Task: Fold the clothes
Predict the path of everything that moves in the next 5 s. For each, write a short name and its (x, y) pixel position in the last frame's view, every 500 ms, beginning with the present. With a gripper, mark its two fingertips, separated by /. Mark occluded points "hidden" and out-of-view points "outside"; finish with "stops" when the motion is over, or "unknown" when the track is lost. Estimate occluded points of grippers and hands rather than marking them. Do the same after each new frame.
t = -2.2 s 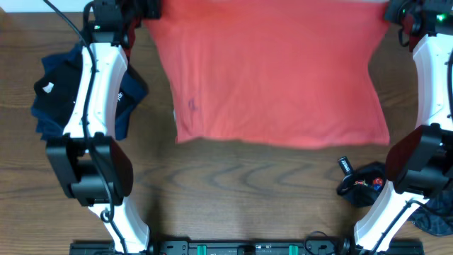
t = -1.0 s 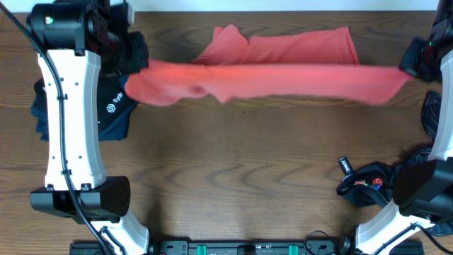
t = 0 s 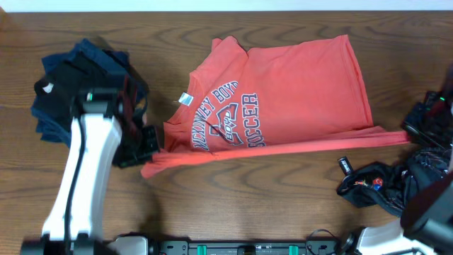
red soccer T-shirt: (276, 105) (280, 113) stops
robot's left gripper: (148, 160)/(148, 160) (152, 176)/(153, 176) (155, 144)/(155, 143) (161, 135)/(161, 134) (165, 131)/(165, 131) (168, 115)/(169, 115) (193, 114)/(193, 114) (192, 120)/(195, 120) (187, 123)/(197, 124) (171, 127)/(200, 128) (183, 149)/(193, 149)
robot's right gripper: (414, 140)/(414, 140) (425, 156)/(425, 156) (416, 135)/(416, 135) (392, 126)/(392, 126) (389, 126)/(389, 126) (395, 115)/(395, 115) (401, 122)/(401, 122) (402, 121)/(402, 121) (397, 123)/(405, 129) (386, 142)/(387, 143) (376, 146)/(376, 146)

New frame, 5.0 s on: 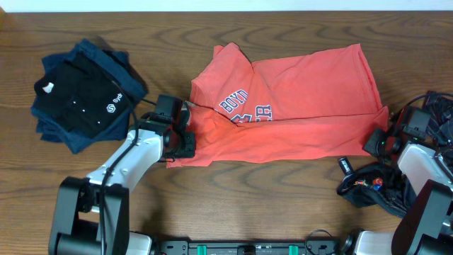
red soccer T-shirt: (281, 111) (276, 118) (275, 120) stops
robot's left gripper: (183, 149)/(193, 149) (167, 163)/(183, 164) (163, 170)/(175, 170) (163, 81)/(184, 82) (182, 69)/(200, 70) (195, 74)/(211, 76) (200, 86)/(201, 86) (173, 94)/(173, 94) (167, 110)/(168, 110) stops
robot's right gripper: (376, 146)/(376, 146) (388, 165)/(388, 165) (396, 173)/(396, 173) (396, 148)/(400, 153) (386, 140)/(395, 147) (380, 137)/(392, 146) (386, 136)/(392, 140) (373, 112)/(386, 118) (370, 66)/(385, 72) (348, 61)/(365, 66) (341, 55)/(358, 58)

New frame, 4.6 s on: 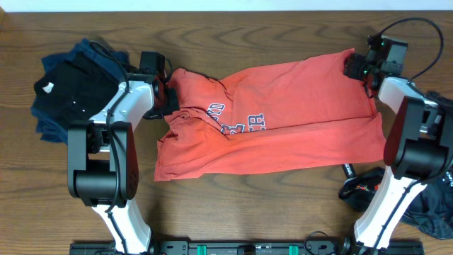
robot's left gripper: (166, 109)/(167, 109) (166, 108)/(166, 107) (166, 106)/(166, 106) (165, 109)/(166, 109) (152, 64)/(172, 61) (170, 69)/(188, 66) (183, 73)/(196, 71) (189, 68)/(196, 67) (193, 68)/(193, 68) (191, 56)/(191, 56) (181, 48)/(181, 47)
robot's right gripper: (346, 60)/(363, 64) (341, 54)/(356, 57) (361, 61)/(361, 61) (380, 71)/(380, 71) (381, 74)/(381, 74) (380, 75)/(380, 75) (380, 76)/(380, 76) (380, 77)/(380, 77) (380, 77)/(380, 77) (383, 80)/(383, 80) (407, 74)/(407, 74)

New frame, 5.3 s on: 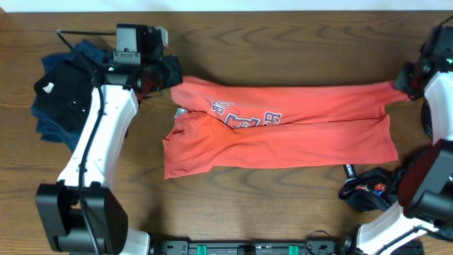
red soccer T-shirt: (277, 128) (277, 140) stops
robot's left gripper: (178, 74)/(179, 74) (176, 118)/(177, 117) (175, 142)/(176, 142) (165, 153)/(178, 150) (180, 120)/(196, 117) (192, 120)/(209, 118) (207, 127)/(208, 127) (223, 139)/(223, 139) (240, 147)/(242, 147) (235, 129)/(249, 136) (216, 118)/(235, 122)
robot's right gripper: (416, 87)/(416, 87) (418, 120)/(418, 120) (414, 132)/(414, 132) (403, 137)/(413, 141) (394, 132)/(410, 139) (390, 135)/(406, 142) stops

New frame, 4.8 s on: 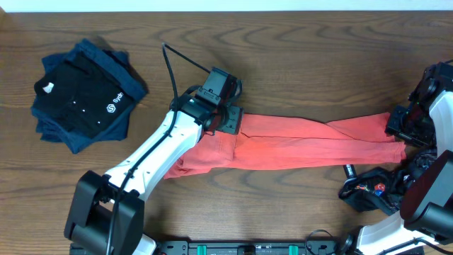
robot's left gripper: (220, 115)/(239, 119) (216, 124)/(230, 127) (256, 136)/(257, 136) (264, 138)/(272, 142) (256, 140)/(264, 143) (250, 152)/(263, 156) (255, 145)/(271, 148) (261, 146)/(264, 147) (272, 130)/(273, 130) (270, 120)/(278, 121) (235, 110)/(247, 112)
robot's right gripper: (390, 134)/(406, 141) (390, 134)/(406, 141) (390, 135)/(406, 142) (390, 135)/(406, 142) (390, 135)/(406, 142) (390, 134)/(406, 142) (390, 135)/(406, 142) (390, 135)/(406, 142) (390, 135)/(406, 142) (390, 135)/(406, 142) (380, 128)/(400, 136)

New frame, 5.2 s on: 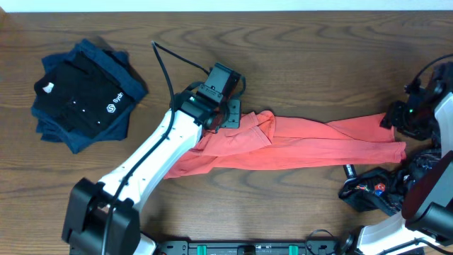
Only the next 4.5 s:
red soccer T-shirt: (276, 141) (276, 141) (276, 141) (275, 141) (276, 141) (275, 140) (263, 141) stops
robot's left gripper: (223, 114)/(235, 115) (219, 135)/(230, 136) (214, 141)/(225, 141) (212, 138)/(223, 138) (199, 130)/(213, 129) (195, 133)/(210, 133) stops
robot's right gripper: (383, 124)/(403, 131) (382, 137)/(401, 141) (377, 141)/(396, 144) (376, 139)/(379, 139) (394, 129)/(395, 129) (364, 113)/(364, 113) (322, 117)/(323, 117) (301, 123)/(302, 122) (289, 130)/(300, 129) (284, 132)/(299, 129)

